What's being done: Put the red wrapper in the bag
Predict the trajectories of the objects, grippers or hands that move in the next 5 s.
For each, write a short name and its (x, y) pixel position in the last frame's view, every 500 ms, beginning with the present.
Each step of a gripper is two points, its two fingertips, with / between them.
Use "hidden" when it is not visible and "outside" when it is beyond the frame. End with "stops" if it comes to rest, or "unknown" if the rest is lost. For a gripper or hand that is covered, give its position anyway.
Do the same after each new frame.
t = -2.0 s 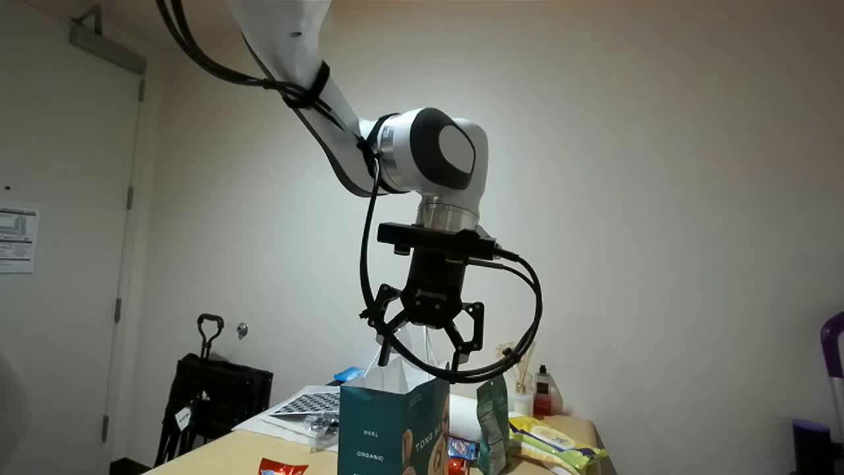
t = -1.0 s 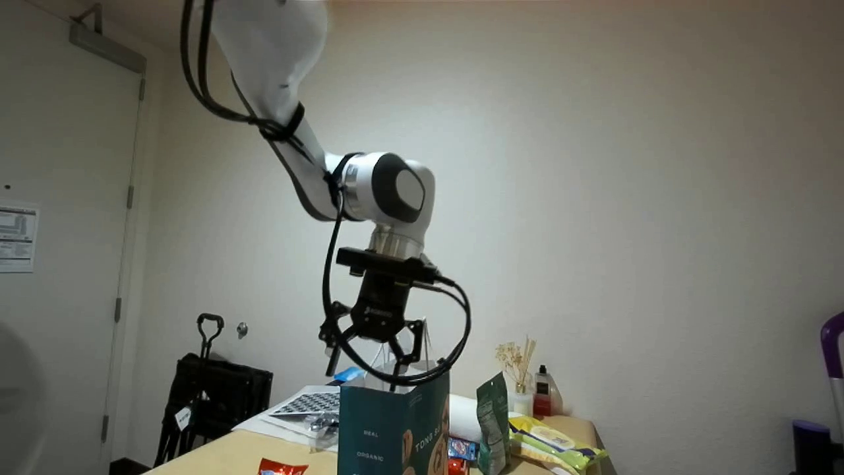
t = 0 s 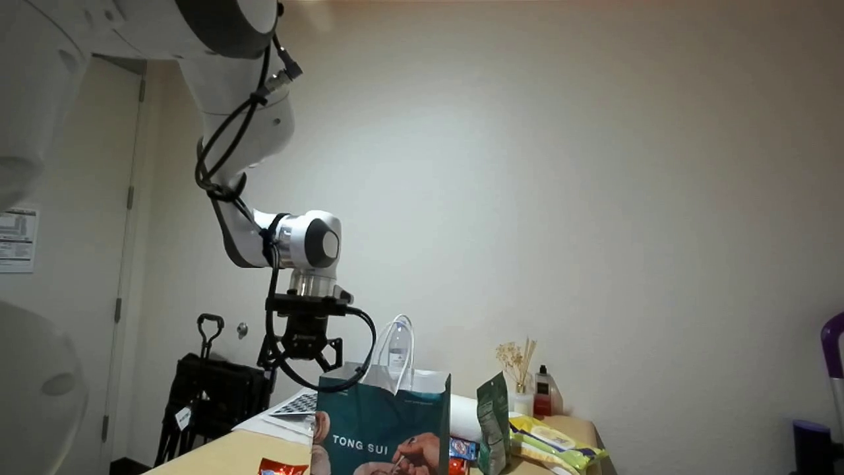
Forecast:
gripper: (321, 396)/(273, 394) (299, 355)/(250, 360) (292, 372)/(243, 377) (269, 409)/(217, 418) (281, 423)/(230, 432) (295, 424)/(250, 433) (294, 424)/(254, 430) (281, 466)/(250, 460) (276, 471)/(247, 464) outside outside

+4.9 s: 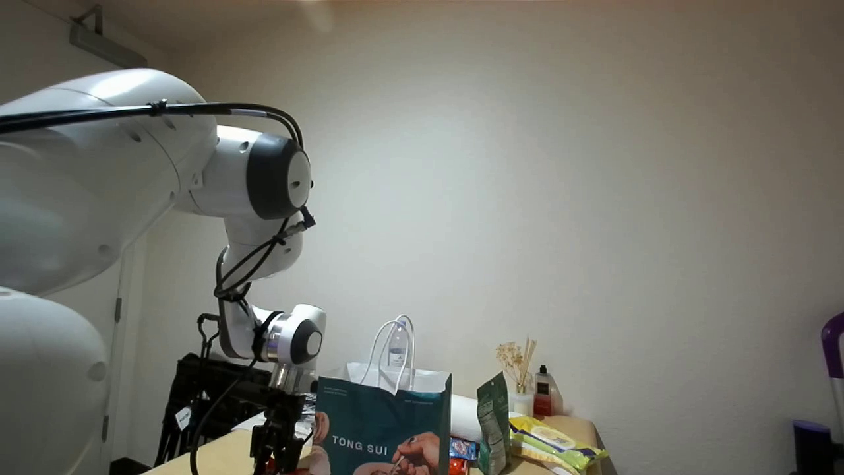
red snack wrapper: (281, 474) (279, 470) (269, 443) (268, 395) (268, 343) (265, 334) (265, 301) (260, 283) (293, 288) (314, 285) (335, 294)
gripper: outside outside (266, 441)/(265, 440) (259, 399)/(258, 399) (267, 345)/(266, 346) (264, 338)/(264, 339) (274, 306)/(273, 306) (268, 283)/(268, 284) (290, 292)/(290, 293) (327, 282)/(326, 283) (339, 295)/(339, 295)

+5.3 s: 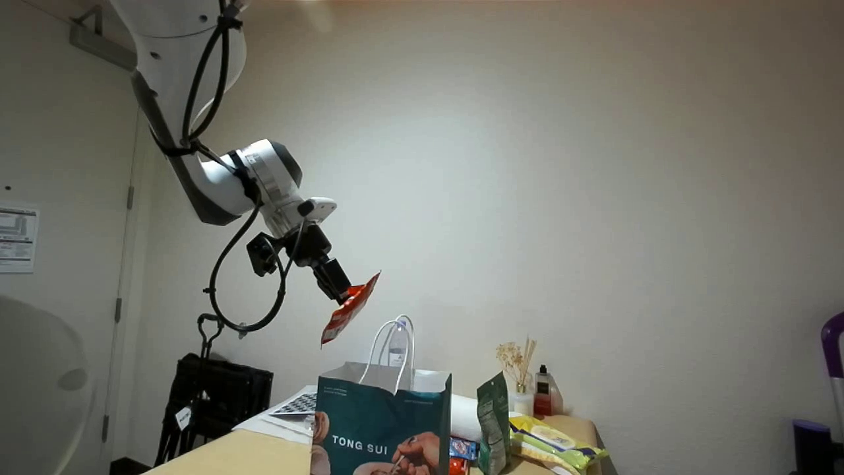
red snack wrapper: (350, 309) (356, 336) (359, 340) (351, 290) (352, 283) (356, 303) (360, 326) (364, 349) (363, 356) (381, 389) (379, 387)
gripper: (353, 310)/(353, 311) (360, 337)/(359, 337) (363, 343)/(363, 343) (357, 289)/(357, 289) (362, 275)/(363, 276) (379, 314)/(380, 314) (378, 327)/(378, 327) (374, 347)/(374, 346) (371, 351)/(371, 351) (388, 402)/(388, 402) (392, 400)/(392, 400)

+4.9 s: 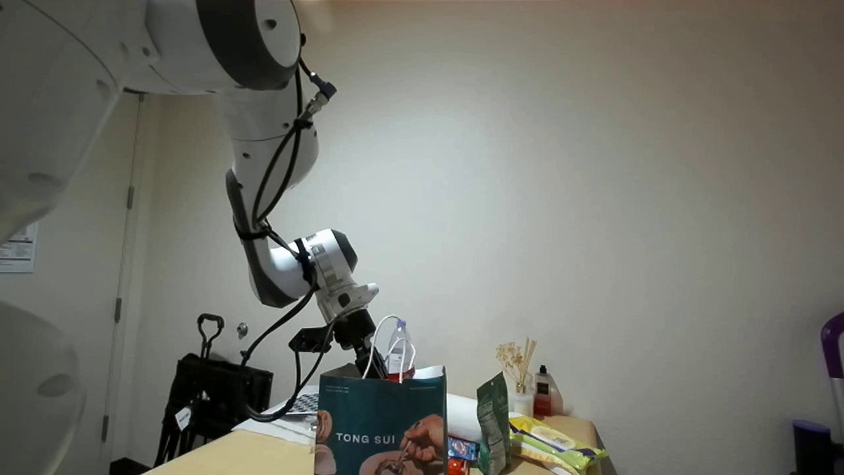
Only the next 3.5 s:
red snack wrapper: (382, 393) (355, 350) (330, 323) (334, 321) (349, 325) (371, 346) (393, 367) (405, 379)
gripper: (392, 402)/(393, 402) (368, 352)/(369, 351) (338, 316)/(339, 316) (338, 318)/(339, 318) (360, 316)/(361, 316) (400, 339)/(401, 338) (408, 370)/(408, 370) (403, 371)/(406, 368)

